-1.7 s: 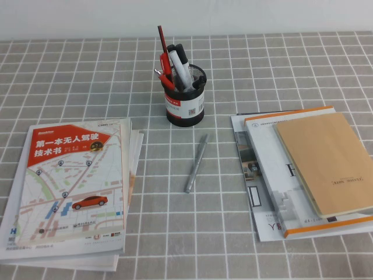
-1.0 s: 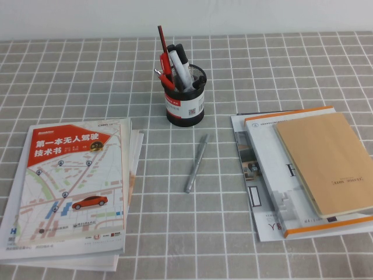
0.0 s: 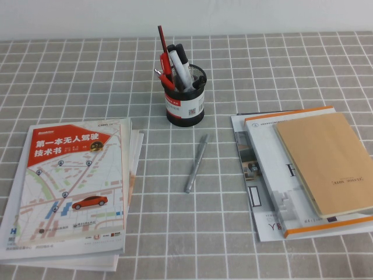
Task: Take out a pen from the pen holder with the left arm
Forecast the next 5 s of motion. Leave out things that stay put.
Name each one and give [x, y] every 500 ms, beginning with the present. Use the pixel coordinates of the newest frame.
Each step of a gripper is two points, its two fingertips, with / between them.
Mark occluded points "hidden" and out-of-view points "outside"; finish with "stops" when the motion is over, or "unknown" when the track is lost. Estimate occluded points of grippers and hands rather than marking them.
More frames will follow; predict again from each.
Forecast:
left gripper: outside outside outside [25, 190]/[27, 195] [75, 107]/[78, 114] [143, 60]/[147, 67] [162, 64]/[166, 71] [168, 67]/[173, 76] [173, 66]/[176, 76] [175, 66]/[177, 76] [176, 65]/[178, 73]

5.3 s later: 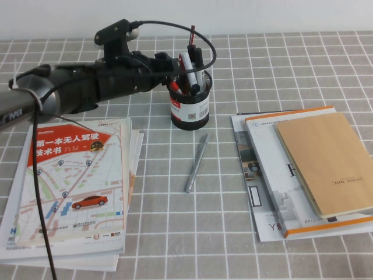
red pen: [180, 93] [180, 93] [181, 92] [178, 80] [175, 69] [176, 65] [189, 90] [202, 116] [210, 118] [226, 125] [223, 143]
left gripper: [177, 62]/[180, 70] [178, 57]/[181, 64] [180, 60]/[181, 64] [175, 48]/[178, 52] [170, 36]/[175, 40] [170, 34]/[175, 37] [187, 69]/[193, 72] [203, 103]/[210, 106] [213, 108]/[220, 111] [239, 106]/[245, 114] [242, 122]/[247, 131]

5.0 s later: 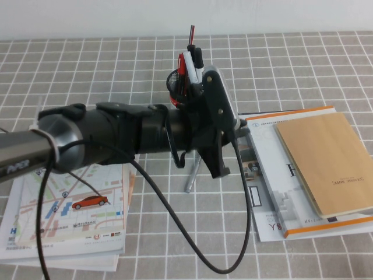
red pen: [223, 143] [221, 154] [219, 160] stops
left gripper: [242, 122]/[247, 131] [225, 135]/[246, 141] [191, 134]/[218, 138] [133, 112]/[147, 117] [99, 175]/[107, 181] [99, 211]/[106, 216] [81, 215]/[88, 220] [59, 223]/[67, 229] [37, 232]/[45, 237] [23, 237]/[33, 243] outside

